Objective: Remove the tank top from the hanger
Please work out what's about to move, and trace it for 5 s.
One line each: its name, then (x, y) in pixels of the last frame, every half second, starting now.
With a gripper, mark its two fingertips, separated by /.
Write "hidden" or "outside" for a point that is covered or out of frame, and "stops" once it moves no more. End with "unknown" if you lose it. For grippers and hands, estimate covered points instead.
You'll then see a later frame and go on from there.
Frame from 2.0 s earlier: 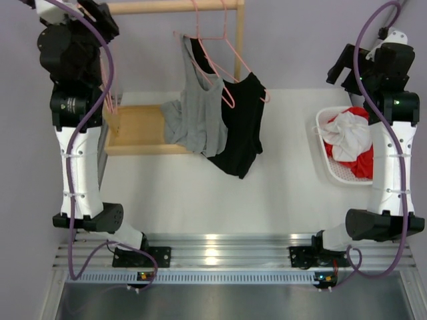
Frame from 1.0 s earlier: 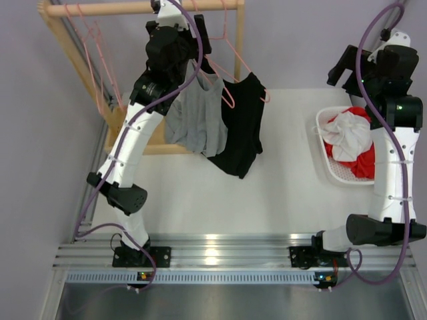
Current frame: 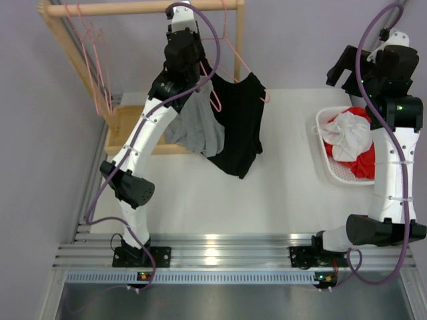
grey tank top: (193, 115) (188, 111) (182, 108) (174, 112) (164, 139) (168, 155) (171, 162) (173, 165) (184, 159) (194, 153) (183, 163)
pink hanger: (198, 59) (181, 60) (164, 61) (147, 80) (144, 125) (147, 138) (148, 142) (153, 142) (153, 149) (151, 153) (156, 137)
robot's left gripper: (185, 37)/(193, 36) (180, 40)/(180, 39) (160, 22)/(161, 22) (143, 54)/(144, 53) (136, 97)/(137, 97) (147, 116)/(147, 117) (145, 120)/(145, 121) (151, 120)/(151, 120) (156, 125)/(157, 125) (151, 141)/(151, 142) (151, 115)/(151, 116)
robot's right gripper: (329, 73)/(358, 81) (325, 76)/(353, 84) (324, 76)/(352, 84) (312, 83)/(338, 87) (274, 112)/(291, 91) (224, 153)/(230, 125) (211, 154)/(213, 123) (205, 146)/(205, 146) (236, 125)/(236, 125) (263, 109)/(264, 108) (224, 146)/(224, 146)

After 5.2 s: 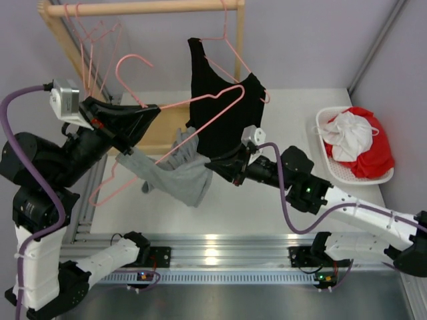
grey tank top: (175, 170) (162, 182) (148, 197) (159, 209) (172, 221) (184, 231) (187, 229) (189, 228) (188, 229) (190, 229) (215, 202)
pink hanger: (159, 127) (159, 106) (161, 94) (156, 93) (150, 92) (145, 91) (140, 104) (140, 109) (139, 110) (139, 110) (141, 115)
robot's left gripper: (158, 105)/(158, 106) (145, 81)/(145, 81) (150, 69)/(150, 69) (148, 71)/(149, 71) (174, 69)/(174, 69) (134, 72)/(135, 72) (132, 86)/(133, 86) (130, 89)/(131, 89) (129, 91)/(129, 91) stops
robot's right gripper: (205, 163)/(207, 160) (177, 191)/(183, 163) (155, 204)/(156, 174) (141, 209)/(141, 209) (147, 232)/(147, 231) (180, 209)/(180, 208) (174, 220)/(187, 198) (182, 224)/(197, 205) (176, 241)/(190, 223) (172, 242)/(180, 230) (207, 204)/(208, 203)

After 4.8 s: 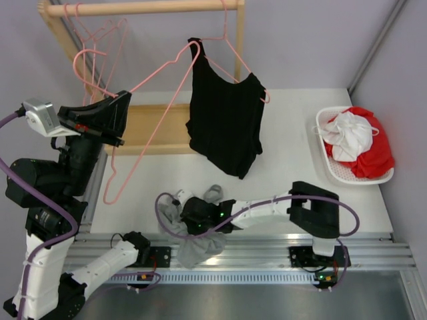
grey tank top: (193, 225) (249, 166) (310, 120) (353, 114) (350, 138) (351, 152) (353, 157) stops
pink hanger: (139, 110) (145, 123) (143, 133) (142, 137) (144, 137) (148, 132) (150, 106) (133, 61) (123, 52) (118, 53) (108, 55)
robot's left gripper: (128, 91)/(129, 91) (142, 102)/(142, 102) (139, 112)/(140, 112) (138, 116)/(138, 116) (141, 115)/(142, 115) (144, 115)/(145, 115) (150, 86)/(150, 86) (129, 37)/(130, 36) (122, 22)/(123, 22) (117, 32)/(117, 32) (102, 43)/(109, 40)
robot's right gripper: (191, 229)/(191, 228) (253, 156)/(254, 155) (324, 102)/(326, 103) (379, 94)/(380, 95) (373, 125)/(374, 126) (377, 109)/(389, 129) (372, 97)/(388, 117) (357, 90)/(376, 106) (358, 85)/(378, 101) (356, 84)/(376, 100) (354, 84)/(374, 99)

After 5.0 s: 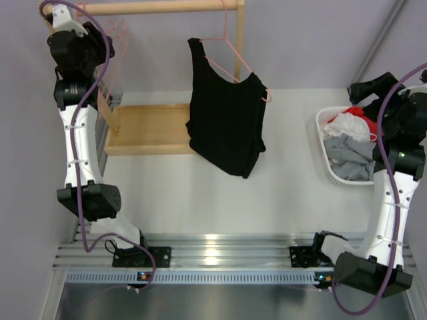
black tank top: (225, 116) (225, 116) (225, 116) (225, 116) (222, 117) (218, 119) (217, 121) (216, 121) (214, 117) (202, 120) (185, 142)
pink hanger: (230, 59) (230, 59) (230, 59) (230, 59) (227, 59) (223, 59) (221, 59) (214, 59) (200, 59) (175, 71) (154, 115)
robot's left gripper: (98, 44)/(110, 39) (88, 30)/(113, 21) (159, 38)/(185, 33) (191, 45)/(219, 41) (198, 44)/(226, 41) (207, 46)/(230, 45) (215, 43)/(223, 43) (212, 41)/(212, 41) (202, 30)/(202, 30) (173, 52)/(173, 52) (151, 98)/(151, 98)
robot's right gripper: (354, 84)/(374, 99) (345, 84)/(366, 98) (295, 78)/(307, 79) (282, 78)/(282, 79) (249, 84)/(249, 84) (230, 91)/(231, 91) (227, 93)/(228, 93) (240, 91)/(240, 91) (260, 91)/(267, 89) (247, 99)/(273, 92) (227, 120)/(245, 103)

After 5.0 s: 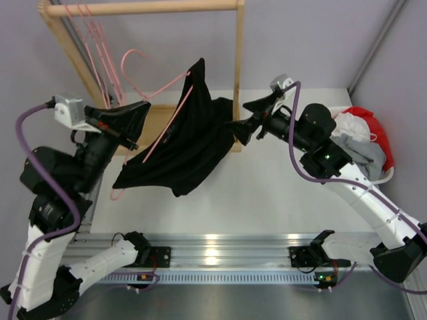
black tank top: (184, 143) (181, 162) (181, 162) (182, 163) (191, 157) (199, 154) (195, 158) (191, 155) (188, 151) (187, 152) (187, 179)
pink hanger: (153, 118) (167, 145) (166, 147) (166, 149) (169, 152) (171, 157) (179, 133) (180, 113) (179, 94) (186, 93) (196, 83)
robot's left gripper: (149, 101)/(149, 101) (164, 133)/(164, 133) (166, 136)/(166, 137) (162, 138)/(162, 138) (164, 141)/(164, 142) (165, 148)/(165, 148) (171, 125)/(172, 126) (181, 87)/(181, 87) (174, 77)/(174, 77) (180, 78)/(180, 79) (191, 73)/(191, 73)
robot's right gripper: (225, 123)/(243, 105) (220, 138)/(226, 112) (218, 141)/(223, 119) (216, 127)/(216, 126) (246, 112)/(246, 112) (264, 106)/(265, 106) (210, 157)/(220, 141) (200, 188)/(209, 165) (185, 187)/(196, 165) (170, 177)/(170, 176) (169, 201)/(169, 200)

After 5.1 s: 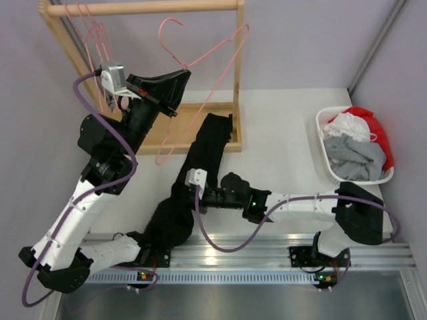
black tank top: (187, 183) (240, 164) (292, 127) (345, 90) (362, 96) (350, 127) (347, 138) stops
pink hanger: (197, 81) (155, 97) (159, 105) (163, 112) (166, 117) (167, 121) (165, 125) (166, 125) (168, 125) (170, 119) (173, 108)
robot's left gripper: (187, 70)/(187, 70) (149, 85)/(149, 85) (163, 98)/(163, 98) (162, 100)/(163, 100) (165, 104)/(165, 104) (164, 106)/(164, 106) (162, 109)/(163, 109) (163, 110)/(163, 110) (169, 110)/(169, 110) (169, 109)/(170, 109) (175, 84)/(175, 84)
robot's right gripper: (176, 201)/(177, 200) (247, 140)/(248, 139) (318, 41)/(319, 41) outside (398, 83)/(399, 83) (370, 127)/(371, 128) (358, 154)/(358, 154) (369, 133)/(374, 144) (362, 120)/(373, 144) (354, 125)/(366, 150) (344, 113)/(360, 137)

